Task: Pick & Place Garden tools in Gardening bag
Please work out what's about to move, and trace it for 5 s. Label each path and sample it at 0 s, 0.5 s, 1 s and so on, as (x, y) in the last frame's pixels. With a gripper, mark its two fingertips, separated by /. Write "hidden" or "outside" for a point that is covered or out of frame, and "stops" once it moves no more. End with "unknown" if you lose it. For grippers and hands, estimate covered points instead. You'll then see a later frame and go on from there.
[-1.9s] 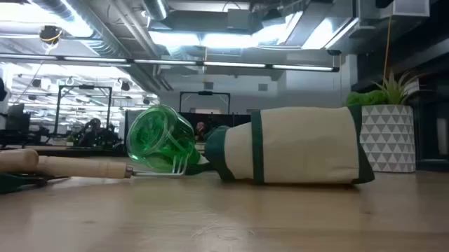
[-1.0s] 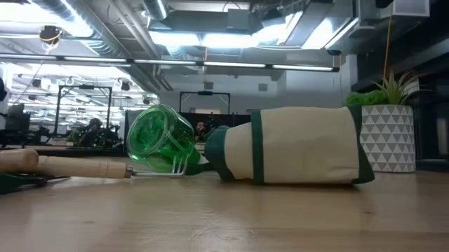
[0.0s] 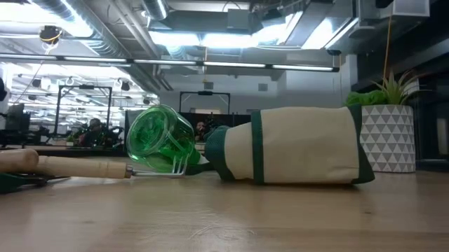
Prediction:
beige canvas gardening bag with green trim: (292, 146) (292, 146) (292, 146) (292, 146) (292, 146) (292, 146) (297, 146) (310, 147) (314, 145) (270, 75) (213, 52)
green translucent spray bottle: (163, 140) (163, 140) (163, 140) (163, 140) (163, 140) (163, 140) (163, 140) (163, 140) (162, 140) (149, 141) (140, 142)
robot's right gripper: outside outside outside (282, 52)/(282, 53) (274, 99)/(273, 99) (271, 95)/(271, 96) (274, 115)/(270, 119) (283, 144)/(280, 145) (282, 128)/(282, 128) (242, 20)/(242, 21) outside

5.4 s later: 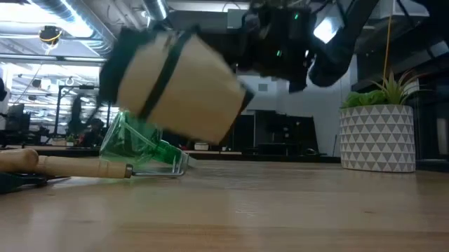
beige canvas gardening bag with green trim: (175, 83) (181, 129) (188, 133) (188, 133) (188, 133) (191, 134) (195, 134) (200, 135) (208, 136) (213, 139) (216, 142)
green translucent spray bottle: (140, 142) (133, 144) (130, 143) (130, 143) (130, 143) (130, 143) (130, 143) stops
hand rake with wooden handle: (109, 169) (105, 169) (104, 170) (104, 170) (104, 170) (106, 170) (109, 171) (112, 171) (120, 171) (124, 172) (126, 172)
robot's right gripper: (196, 35)/(196, 35) (193, 82)/(193, 83) (190, 76)/(189, 85) (204, 79)/(192, 74) (190, 54)/(182, 49) (189, 83)/(177, 78) (195, 100)/(180, 95) (204, 84)/(181, 79) (220, 97)/(198, 96) (210, 70)/(196, 79) (207, 97)/(198, 101)

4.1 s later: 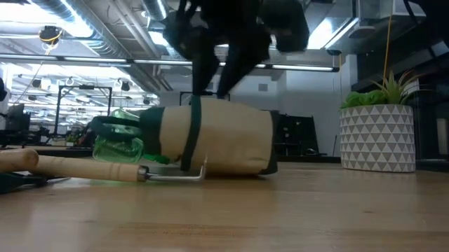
beige canvas gardening bag with green trim: (210, 137) (213, 139) (217, 142) (230, 147) (228, 149) (232, 148) (206, 97) (221, 71) (247, 89) (251, 97) (250, 102)
hand rake with wooden handle: (121, 172) (124, 172) (127, 173) (139, 159) (163, 135) (180, 122) (91, 169) stops
robot's right gripper: (216, 83)/(195, 83) (209, 73)/(198, 83) (209, 99)/(199, 104) (223, 138)/(212, 141) (217, 174)/(211, 170) (217, 156)/(217, 156) (195, 75)/(195, 75) (215, 41)/(215, 41) (244, 57)/(244, 57) (237, 88)/(237, 88) (235, 74)/(235, 76)

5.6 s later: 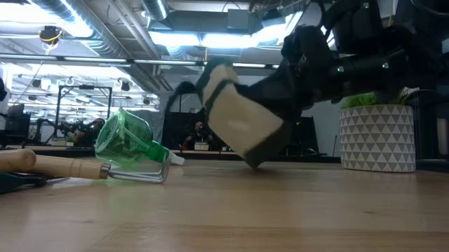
beige canvas gardening bag with green trim: (244, 114) (250, 149) (245, 152) (243, 152) (245, 151) (249, 151) (253, 151) (260, 151) (269, 152) (272, 149) (273, 119)
robot's left gripper: outside outside outside outside outside (176, 1)/outside (198, 86)/(196, 78) (210, 136)/(210, 132) (213, 159)/(213, 150) (243, 145)/(241, 139) (280, 78)/(278, 70)
robot's right gripper: (237, 92)/(237, 96) (238, 89)/(238, 96) (244, 81)/(241, 89) (248, 71)/(243, 81) (241, 89)/(239, 98) (252, 79)/(251, 87) (281, 93)/(280, 101) (306, 118)/(305, 126) (320, 143)/(321, 148) (315, 139)/(316, 144) (294, 118)/(295, 125)

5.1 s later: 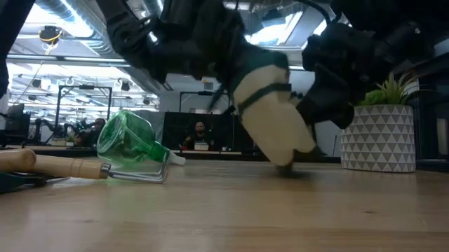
beige canvas gardening bag with green trim: (274, 112) (269, 108) (268, 106) (280, 109) (297, 115) (303, 115) stops
robot's left gripper: (288, 67)/(286, 59) (301, 60)/(300, 51) (299, 68)/(299, 60) (285, 51)/(284, 42) (293, 70)/(294, 64) (293, 66)/(294, 55) (264, 40)/(260, 34) (274, 48)/(268, 47) (284, 60)/(278, 60) (291, 70)/(285, 75) (288, 73)/(286, 73)
robot's right gripper: (287, 112)/(289, 119) (283, 108)/(284, 115) (287, 107)/(288, 115) (313, 92)/(310, 105) (327, 43)/(321, 59) outside/(325, 13) (325, 8)/(315, 16) (331, 29)/(318, 35) (342, 27)/(315, 39) (345, 67)/(319, 69) (335, 79)/(331, 79)

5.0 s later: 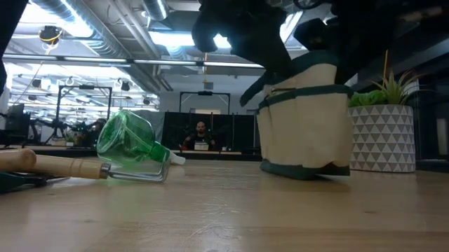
robot's left gripper: (288, 73)/(286, 73) (284, 77)/(284, 77) (288, 73)/(288, 73) (285, 49)/(284, 46) (258, 30)/(257, 24) outside outside outside (113, 42)/(107, 36) (114, 58)/(108, 53) (114, 58)/(108, 54)
robot's right gripper: (335, 79)/(331, 79) (343, 80)/(343, 80) (349, 85)/(347, 86) (349, 77)/(343, 82) (348, 72)/(342, 77) (353, 54)/(346, 61) (352, 54)/(345, 61) (340, 44)/(334, 53) (328, 52)/(323, 59) (343, 40)/(337, 50) (337, 21)/(329, 37)

